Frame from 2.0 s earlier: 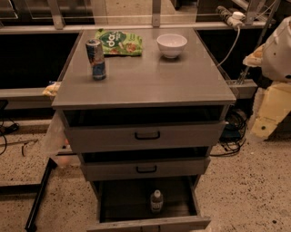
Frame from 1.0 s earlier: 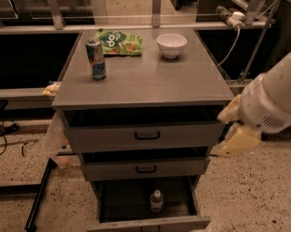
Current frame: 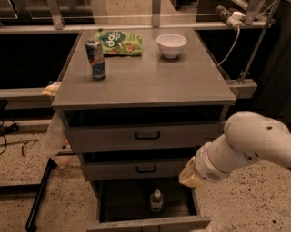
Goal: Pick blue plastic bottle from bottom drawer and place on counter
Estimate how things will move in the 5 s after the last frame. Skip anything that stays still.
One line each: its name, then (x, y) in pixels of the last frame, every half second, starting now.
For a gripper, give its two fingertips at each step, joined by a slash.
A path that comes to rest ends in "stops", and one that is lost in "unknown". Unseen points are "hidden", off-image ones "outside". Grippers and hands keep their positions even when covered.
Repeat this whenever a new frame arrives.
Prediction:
robot gripper: (181, 182)/(180, 177) (179, 192)/(178, 187) (176, 198)/(175, 193) (173, 186)/(172, 182) (170, 191)/(170, 188) (170, 196)/(169, 193) (170, 199)/(169, 195) (169, 206)/(170, 190) (168, 212)/(170, 185) (167, 218)/(171, 181) (164, 219)/(168, 180)

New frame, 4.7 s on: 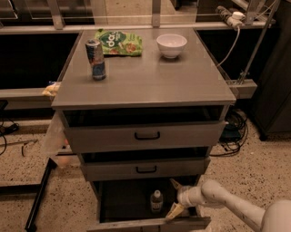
clear plastic bottle with white cap: (156, 202) (156, 202) (156, 202) (156, 202) (159, 199) (164, 195) (168, 191) (168, 176) (172, 167) (178, 156) (193, 132)
robot gripper: (166, 219)/(171, 179) (162, 218)/(167, 181) (158, 215)/(163, 185) (155, 210)/(159, 191) (156, 205)/(161, 189) (160, 201)/(166, 185) (165, 196)/(171, 180) (164, 180)/(170, 163) (168, 172)/(175, 154) (175, 161)/(183, 142) (190, 138)/(201, 114)

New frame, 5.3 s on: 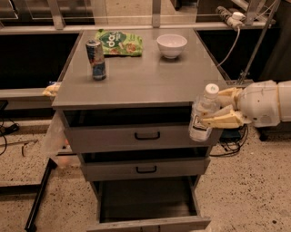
clear plastic bottle with white cap: (204, 114) (204, 104) (205, 87) (200, 85) (195, 83) (190, 79) (187, 72) (186, 61) (186, 55) (186, 56) (187, 58)
robot gripper: (201, 121)/(212, 95) (200, 110)/(213, 86) (201, 90)/(213, 69) (194, 87)/(206, 67) (188, 84)/(199, 66) (183, 78)/(192, 62) (178, 69)/(186, 53) (176, 59)/(184, 45) (177, 53)/(186, 39) (179, 55)/(191, 40) (182, 58)/(195, 43)

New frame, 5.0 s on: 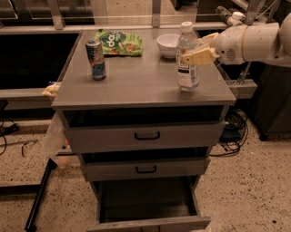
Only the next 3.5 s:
clear plastic bottle with white cap: (187, 58) (188, 58) (188, 59) (189, 61) (191, 63) (191, 63) stops
robot gripper: (182, 58)/(195, 43) (182, 58)/(196, 43) (183, 59)/(197, 45) (185, 61)/(199, 47) (186, 63)/(201, 50) (186, 62)/(201, 49) (188, 60)/(202, 48) (186, 62)/(201, 48)

